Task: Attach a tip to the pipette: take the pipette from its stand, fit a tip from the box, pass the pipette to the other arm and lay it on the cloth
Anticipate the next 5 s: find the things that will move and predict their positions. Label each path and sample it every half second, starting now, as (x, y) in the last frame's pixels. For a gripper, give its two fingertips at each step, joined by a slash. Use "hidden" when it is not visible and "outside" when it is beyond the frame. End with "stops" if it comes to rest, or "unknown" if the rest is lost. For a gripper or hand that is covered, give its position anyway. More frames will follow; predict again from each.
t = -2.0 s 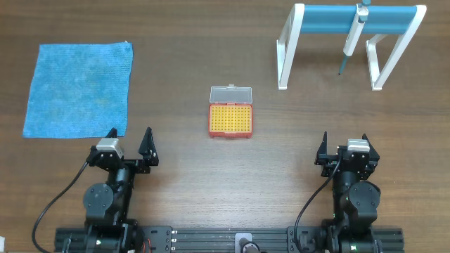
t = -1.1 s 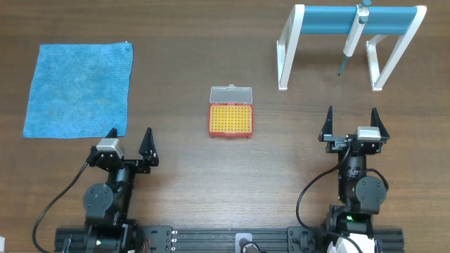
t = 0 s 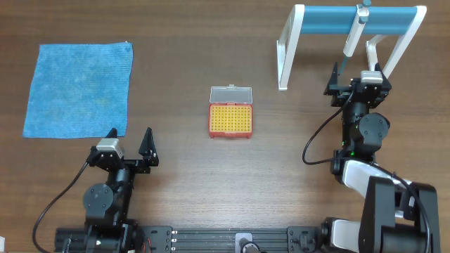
white and blue pipette: (355, 34) (355, 34) (355, 34) (355, 34) (355, 34) (353, 32) (348, 32) (337, 32) (271, 91) (261, 89) (245, 82)
robot's right gripper: (339, 62)/(376, 64) (338, 47)/(374, 48) (336, 42)/(371, 42) (334, 38)/(369, 38) (349, 38)/(352, 38) (345, 35)/(349, 35) (348, 32)/(352, 31) (322, 33)/(326, 31) (254, 91)/(257, 87) (248, 92)/(251, 89) (235, 87)/(237, 85)

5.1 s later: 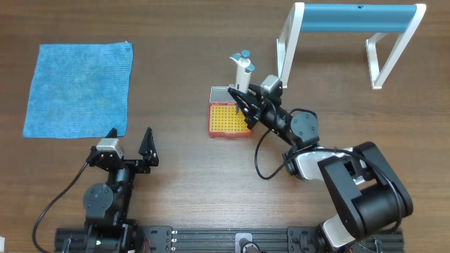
white and blue pipette: (242, 80) (233, 80) (231, 81) (231, 82) (227, 87) (225, 94) (227, 90) (218, 91) (209, 88) (207, 79) (207, 82)
robot's left gripper: (115, 126)/(147, 126) (115, 126)/(147, 126) (115, 126)/(147, 126) (115, 126)/(147, 126) (115, 126)/(147, 126) (115, 126)/(147, 126) (115, 126)/(147, 126) (115, 126)/(147, 126) (115, 126)/(147, 126) (133, 127)/(156, 128) (141, 121)/(139, 124)
robot's right gripper: (231, 86)/(234, 83) (223, 85)/(225, 83) (223, 88)/(225, 85) (223, 89)/(225, 86) (221, 91)/(224, 88) (218, 97)/(220, 94) (220, 89)/(223, 86) (209, 105)/(211, 102) (198, 95)/(200, 92) (196, 91)/(198, 88) (197, 97)/(199, 95)

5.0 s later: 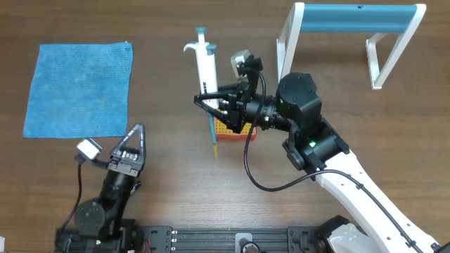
white and blue pipette: (207, 82) (207, 86) (207, 90) (199, 97) (175, 96) (136, 100) (86, 103) (64, 85) (68, 63) (72, 74) (77, 79)
robot's left gripper: (141, 121)/(139, 124) (181, 83)/(184, 85) (203, 78)/(200, 99) (209, 83)/(207, 93) (204, 75)/(204, 76) (123, 73)/(124, 71) (87, 101)/(92, 98) (37, 62)/(43, 61) (68, 45)/(74, 46) (71, 60)/(77, 60) (76, 65)/(82, 65)
robot's right gripper: (197, 97)/(199, 95) (199, 105)/(201, 103) (197, 109)/(199, 107) (191, 116)/(192, 114) (190, 126)/(197, 111) (259, 88)/(262, 76) (262, 77)/(269, 69) (294, 68)/(318, 78) (291, 71)/(317, 81) stops

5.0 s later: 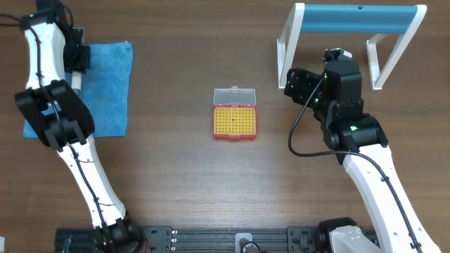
robot's left gripper: (76, 65)/(82, 65) (71, 66)/(90, 65) (53, 59)/(82, 58) (10, 79)/(58, 74) (71, 120)/(106, 115) (107, 144)/(133, 138) (119, 137)/(151, 139) (120, 127)/(153, 131) stops
robot's right gripper: (290, 71)/(317, 81) (290, 71)/(316, 81) (292, 53)/(318, 63) (335, 101)/(372, 107) (321, 132)/(363, 132) (313, 164)/(350, 162) (313, 170)/(350, 168) (313, 170)/(350, 168) (313, 170)/(350, 168) (329, 120)/(371, 121) (310, 130)/(346, 129)

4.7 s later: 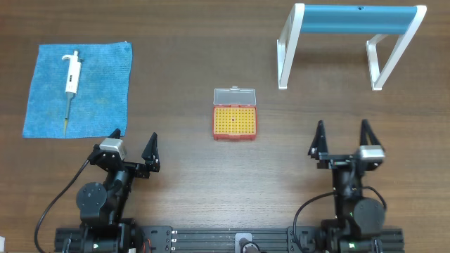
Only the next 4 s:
robot's right gripper: (319, 123)/(359, 121) (310, 131)/(346, 129) stops

